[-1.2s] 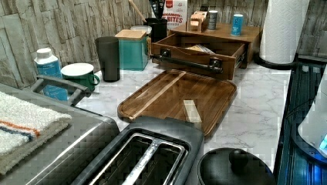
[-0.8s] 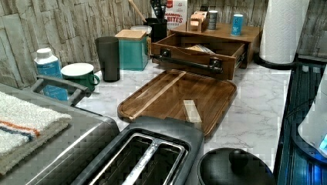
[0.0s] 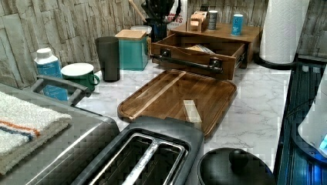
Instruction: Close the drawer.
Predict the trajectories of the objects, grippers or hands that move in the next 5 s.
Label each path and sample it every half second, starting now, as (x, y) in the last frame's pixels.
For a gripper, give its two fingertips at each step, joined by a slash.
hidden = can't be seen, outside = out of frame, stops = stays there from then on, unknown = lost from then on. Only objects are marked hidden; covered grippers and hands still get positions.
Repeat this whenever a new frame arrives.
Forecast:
wooden drawer with black handle: (197, 57) (197, 57) (197, 57) (197, 57) (197, 57) (201, 54) (205, 51) (209, 48) stops
black robot gripper: (159, 40)/(161, 39) (164, 57)/(166, 56) (169, 74)/(171, 73) (176, 78)/(178, 77) (183, 76)/(185, 74) (188, 71)/(190, 69) (193, 65)/(195, 64) (198, 60)/(199, 59) stops

